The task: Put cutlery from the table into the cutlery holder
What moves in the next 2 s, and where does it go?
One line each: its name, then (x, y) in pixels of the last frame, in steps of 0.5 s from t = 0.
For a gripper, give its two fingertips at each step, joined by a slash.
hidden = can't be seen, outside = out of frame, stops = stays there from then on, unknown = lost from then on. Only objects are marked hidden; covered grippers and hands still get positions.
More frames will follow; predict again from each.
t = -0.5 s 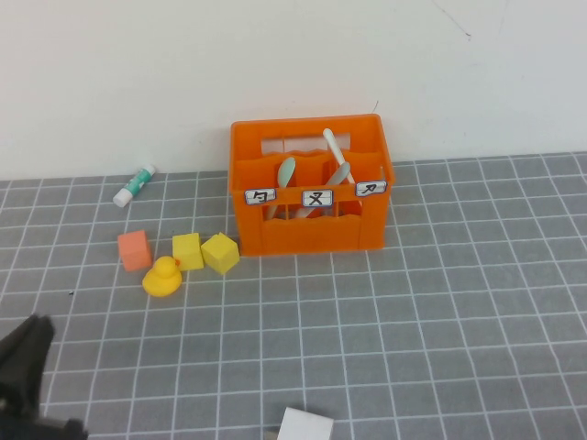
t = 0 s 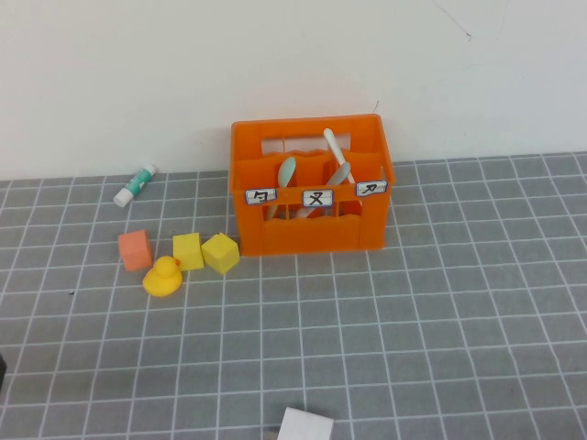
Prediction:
robot's left gripper: (3, 368)/(3, 368) outside outside stops

